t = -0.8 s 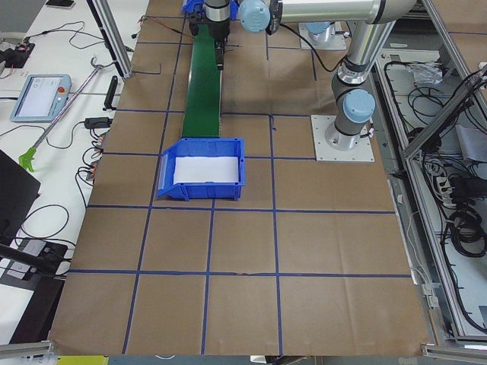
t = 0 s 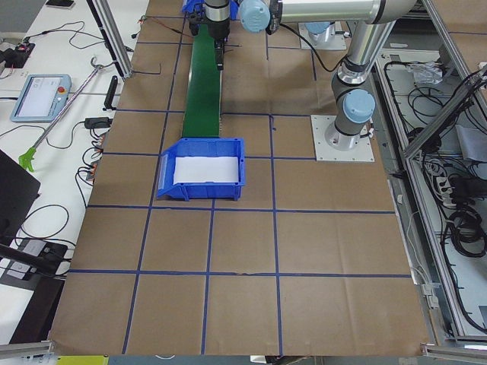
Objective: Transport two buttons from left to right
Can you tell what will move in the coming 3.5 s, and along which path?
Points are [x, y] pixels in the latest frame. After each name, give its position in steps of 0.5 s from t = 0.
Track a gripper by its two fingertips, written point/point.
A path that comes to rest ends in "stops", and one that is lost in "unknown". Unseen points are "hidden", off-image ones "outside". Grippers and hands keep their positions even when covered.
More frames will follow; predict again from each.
robot's right gripper: [205, 2]/outside [204, 1]/outside outside outside outside outside outside outside

